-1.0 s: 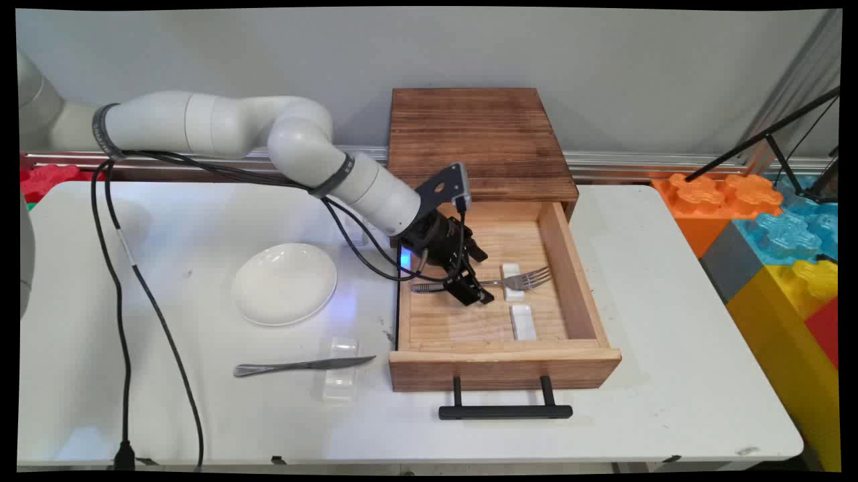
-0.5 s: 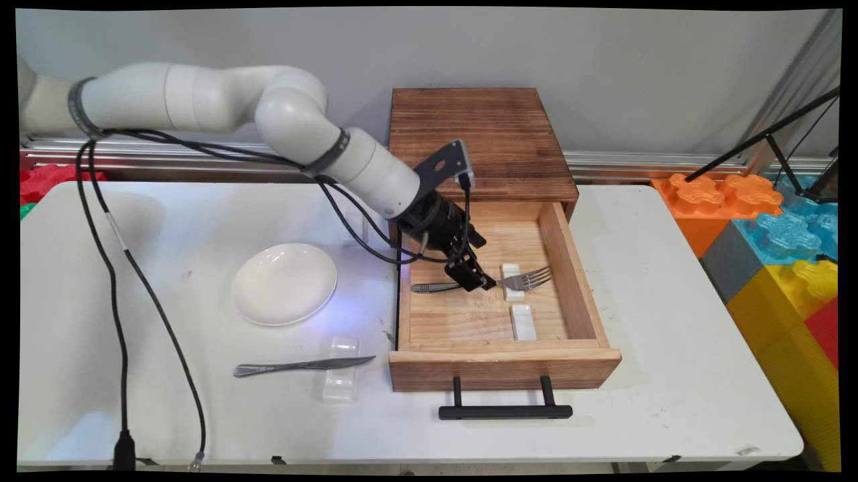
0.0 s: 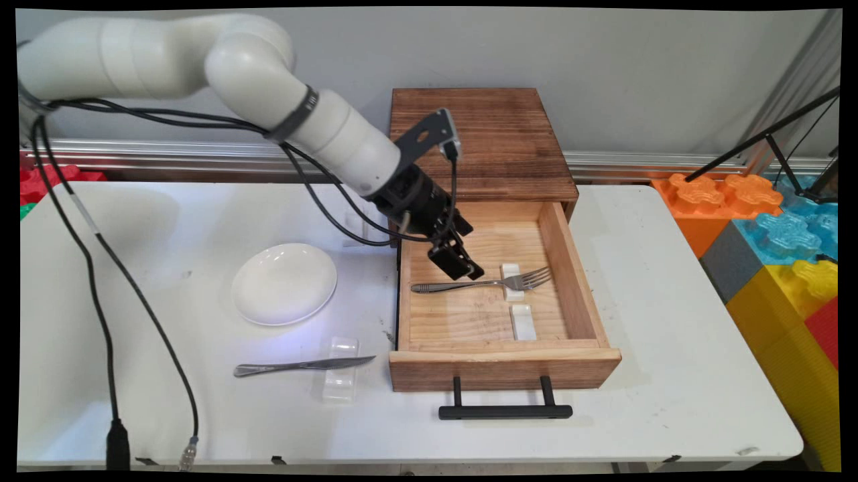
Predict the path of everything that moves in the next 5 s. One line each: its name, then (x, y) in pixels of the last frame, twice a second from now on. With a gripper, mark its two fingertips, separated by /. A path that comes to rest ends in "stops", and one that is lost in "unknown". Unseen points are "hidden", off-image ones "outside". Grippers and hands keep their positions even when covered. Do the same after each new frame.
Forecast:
black robot gripper: (480, 273)/(471, 230) (442, 274)/(432, 230) (398, 285)/(391, 240) (360, 301)/(358, 253) (334, 320)/(336, 271) (316, 348)/(320, 299) (305, 373)/(312, 320) (301, 384)/(307, 332) (301, 387)/(306, 337) (307, 374)/(310, 348) (307, 363)/(308, 355)

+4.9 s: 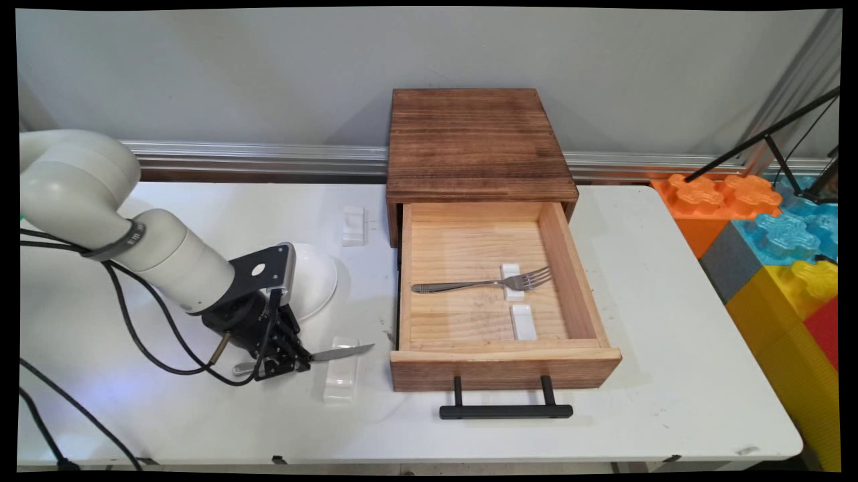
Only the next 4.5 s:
silver table knife: (303, 357) (298, 349) (300, 322) (306, 294) (361, 272) (430, 265) (478, 267) (503, 283) (505, 299) (500, 312)
black robot gripper: (308, 366)/(310, 357) (302, 357)/(303, 349) (305, 330)/(306, 321) (311, 302)/(311, 293) (365, 281)/(365, 271) (433, 276)/(431, 265) (479, 277)/(478, 266) (505, 291)/(503, 281) (509, 307)/(507, 297) (503, 319)/(500, 311)

